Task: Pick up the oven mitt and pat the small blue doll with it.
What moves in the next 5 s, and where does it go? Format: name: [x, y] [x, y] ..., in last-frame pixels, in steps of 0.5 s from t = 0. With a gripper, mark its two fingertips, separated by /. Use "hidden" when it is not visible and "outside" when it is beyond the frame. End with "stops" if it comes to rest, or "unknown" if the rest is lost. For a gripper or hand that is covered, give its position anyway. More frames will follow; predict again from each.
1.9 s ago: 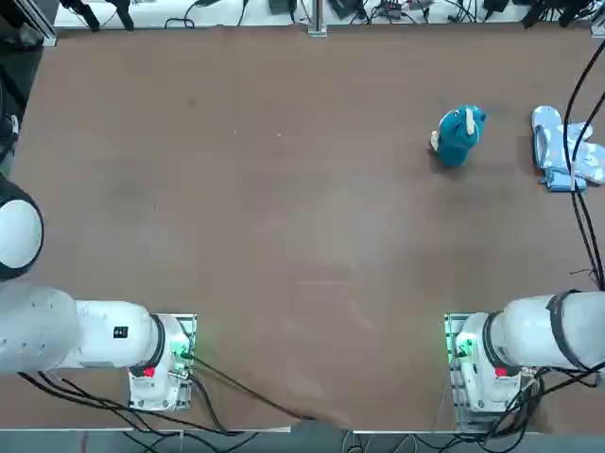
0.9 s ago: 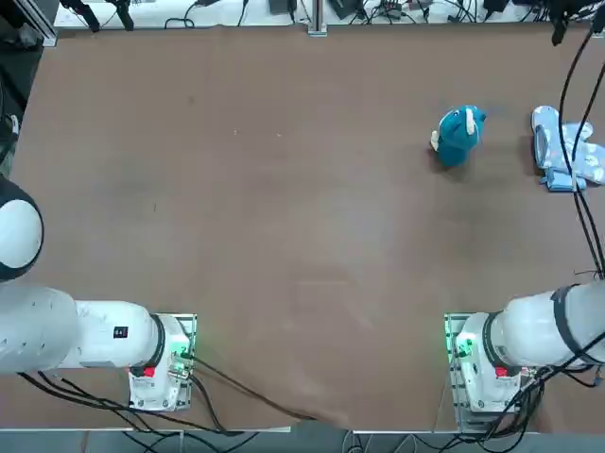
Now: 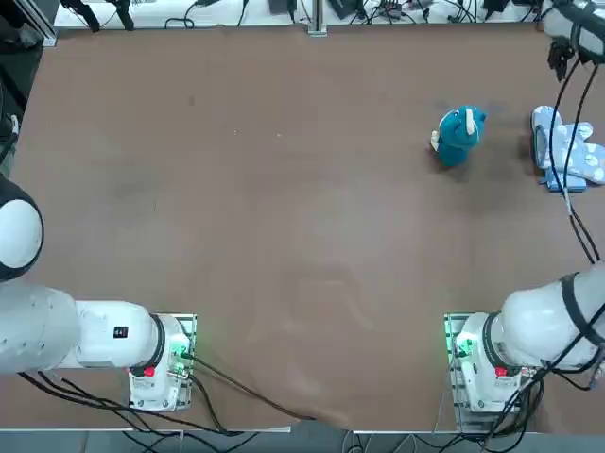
light blue patterned oven mitt: [570, 152] [570, 152] [570, 152] [570, 152] [570, 152] [571, 152] [572, 151] [573, 151] [571, 133] [559, 111] [535, 104]
right gripper: [560, 80]/[589, 63] [544, 111]/[569, 94] [540, 127]/[562, 109] [536, 143]/[556, 125] [536, 147]/[554, 128] [540, 144]/[553, 130] [544, 142]/[553, 132] [547, 139]/[552, 133] [559, 111]/[565, 106] [558, 83]/[564, 79] [537, 74]/[544, 70]

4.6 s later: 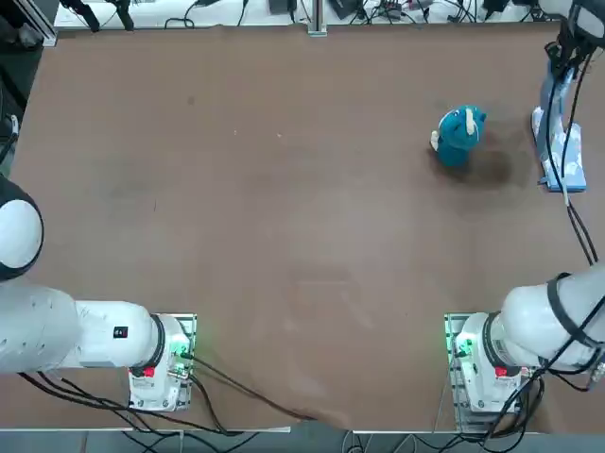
light blue patterned oven mitt: [556, 106] [527, 103] [499, 100] [490, 89] [493, 91] [493, 101] [487, 102] [493, 92] [509, 102] [493, 110] [486, 97]
right gripper: [557, 76]/[563, 72] [531, 73]/[537, 70] [505, 71]/[511, 68] [494, 61]/[501, 59] [498, 61]/[505, 59] [496, 69]/[503, 67] [487, 72]/[494, 70] [494, 66]/[502, 64] [508, 72]/[515, 70] [492, 77]/[499, 76] [487, 68]/[495, 66]

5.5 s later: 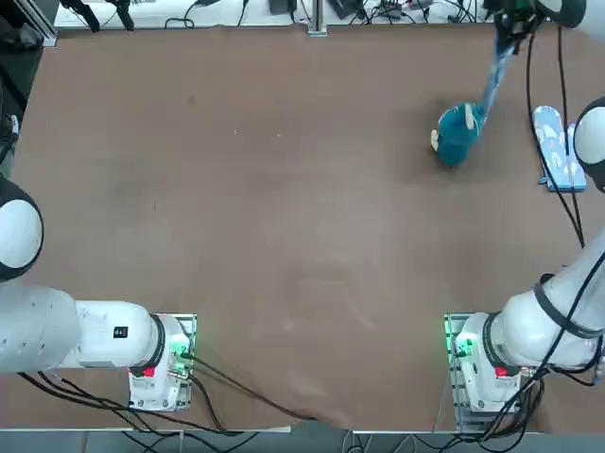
light blue patterned oven mitt: [495, 79] [553, 88] [601, 109] [603, 129] [587, 137] [579, 140] [573, 142] [567, 143] stops
right gripper: [500, 53]/[508, 51] [550, 60]/[557, 57] [597, 79]/[603, 76] [593, 109]/[599, 104] [566, 126]/[573, 120] [550, 127]/[561, 118] [536, 122]/[555, 110] [523, 117]/[548, 101] [519, 75]/[549, 62] [514, 37]/[548, 30] [512, 16]/[551, 12]

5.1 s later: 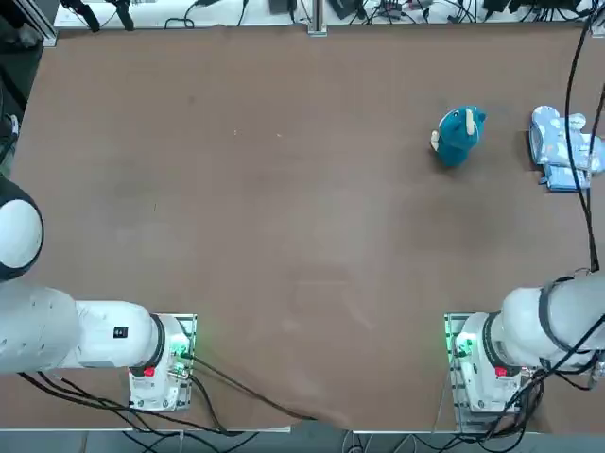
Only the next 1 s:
right gripper: [512, 12]/[552, 8] [513, 21]/[551, 18] [517, 31]/[553, 29]

